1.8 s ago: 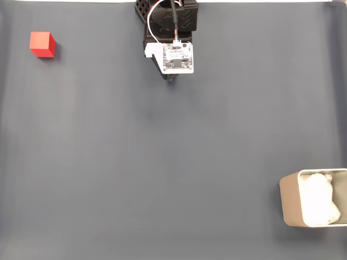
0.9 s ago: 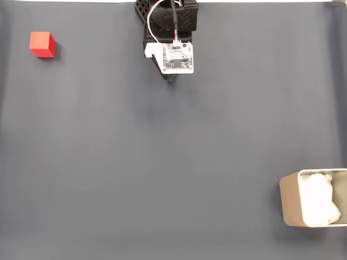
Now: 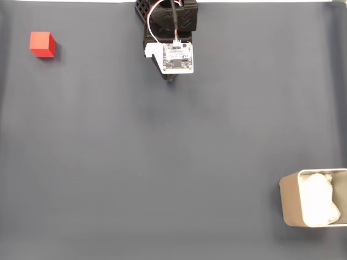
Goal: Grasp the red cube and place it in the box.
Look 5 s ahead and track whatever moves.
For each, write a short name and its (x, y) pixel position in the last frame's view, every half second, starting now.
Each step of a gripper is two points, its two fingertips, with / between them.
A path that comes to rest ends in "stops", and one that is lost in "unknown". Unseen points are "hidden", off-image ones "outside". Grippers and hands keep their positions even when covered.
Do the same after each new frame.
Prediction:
black robot gripper: (166, 79)/(171, 81) (168, 91)/(173, 92) (169, 103)/(175, 104) (170, 108)/(176, 109) (160, 117)/(167, 118) (133, 122)/(141, 124) (85, 106)/(90, 110) (47, 71)/(52, 76) (35, 36)/(37, 42) (35, 20)/(37, 24) (38, 20)/(39, 27)

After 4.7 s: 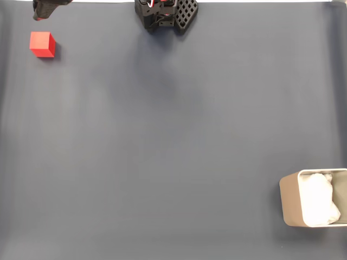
black robot gripper: (35, 17)/(37, 20) (40, 22)/(40, 32) (40, 21)/(37, 44) (38, 16)/(29, 55) (30, 9)/(17, 53) (34, 11)/(22, 54) (44, 19)/(33, 58) (46, 24)/(37, 62) (47, 28)/(38, 65) (48, 32)/(39, 69) (50, 35)/(42, 72)

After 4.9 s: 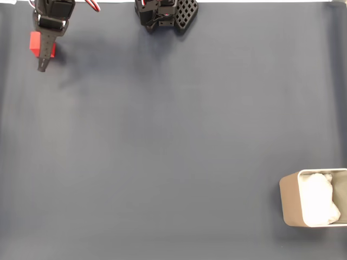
red cube: (42, 44) (42, 44) (42, 46) (41, 47) (41, 48) (41, 48) (41, 47) (41, 47) (38, 50) (22, 62) (22, 82)
black robot gripper: (49, 35)/(41, 71) (50, 36)/(43, 74) (49, 38)/(38, 70) (47, 39)/(33, 65) (47, 40)/(30, 64) (49, 40)/(38, 67) (48, 40)/(40, 65) (46, 40)/(39, 62) (41, 42)/(35, 62) (22, 54)/(20, 76) (18, 74)/(22, 96)

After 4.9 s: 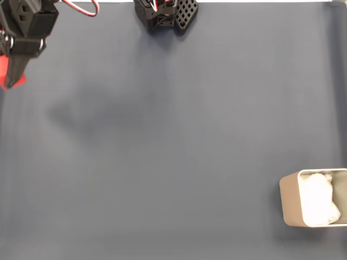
red cube: (9, 72) (72, 119) (134, 167) (226, 165) (284, 164) (327, 169) (336, 184) (341, 189) (339, 190) (337, 193) (320, 199)
black robot gripper: (6, 63)/(8, 87) (63, 116)/(80, 132) (119, 170)/(151, 176) (210, 172)/(243, 168) (269, 174)/(301, 162) (313, 181)/(343, 164) (323, 196)/(346, 178) (328, 201)/(346, 183) (326, 202)/(346, 184) (329, 203)/(346, 182) (331, 205)/(346, 175)

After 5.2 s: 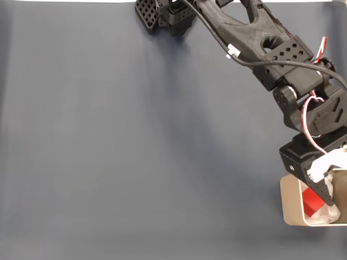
black robot gripper: (331, 205)/(346, 172) (332, 205)/(346, 172) (333, 205)/(346, 173) (322, 207)/(332, 205) (268, 210)/(277, 210) (225, 172)/(233, 172) (183, 134)/(190, 135) (165, 113)/(172, 114) (164, 103)/(171, 105) (165, 92)/(171, 93) (166, 79)/(171, 81)

